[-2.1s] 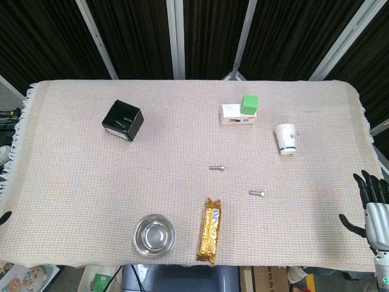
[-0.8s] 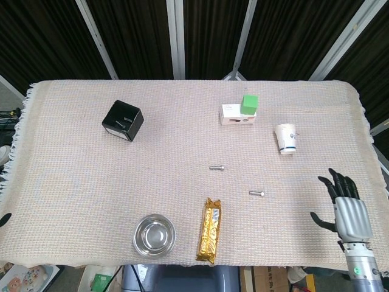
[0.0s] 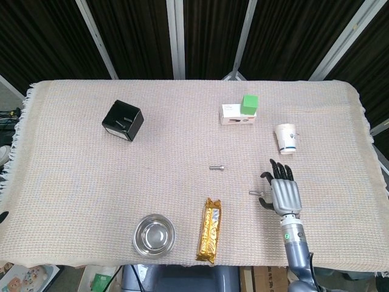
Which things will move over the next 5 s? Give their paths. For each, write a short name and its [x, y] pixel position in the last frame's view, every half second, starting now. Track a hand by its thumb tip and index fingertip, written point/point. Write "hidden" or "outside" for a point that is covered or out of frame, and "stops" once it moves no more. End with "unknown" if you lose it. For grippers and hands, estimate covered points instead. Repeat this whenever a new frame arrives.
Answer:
silver bolt: [257, 193] [257, 193] [257, 193] [257, 193] [257, 193] [257, 193] [257, 193] [260, 189] [265, 186] [268, 183] [272, 182]
right hand: [260, 199]/[261, 176] [255, 198]/[256, 181] [249, 198]/[249, 185] [250, 195]/[252, 187] [250, 195]/[252, 189] [251, 196]/[252, 191] [253, 195]/[253, 190] [257, 191]/[257, 186] [263, 188]/[265, 183] [267, 186]/[269, 181] [271, 184]/[273, 179]

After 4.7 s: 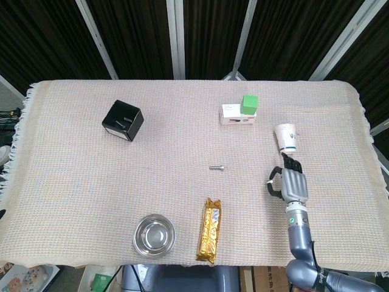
right hand: [269, 184]/[270, 179] [273, 184]/[275, 179] [275, 185]/[277, 179] [274, 186]/[275, 178] [260, 177]/[260, 160] [231, 171]/[231, 153] [221, 173]/[222, 156] [217, 174]/[218, 160] [213, 174]/[214, 163] [212, 174]/[213, 165] [211, 172]/[212, 166]

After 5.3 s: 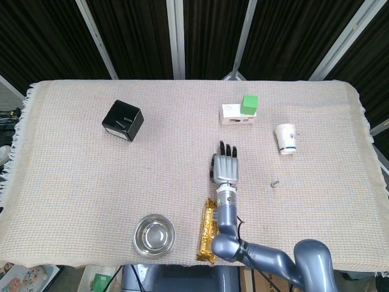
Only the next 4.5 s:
right hand: [211, 171]/[213, 165] [212, 171]/[213, 166] [212, 171]/[213, 166] [215, 168]/[217, 162] [218, 166]/[220, 161] [219, 166]/[220, 159] [220, 163]/[221, 153] [243, 159]/[246, 140] [290, 178]/[296, 147] [308, 206]/[315, 169]

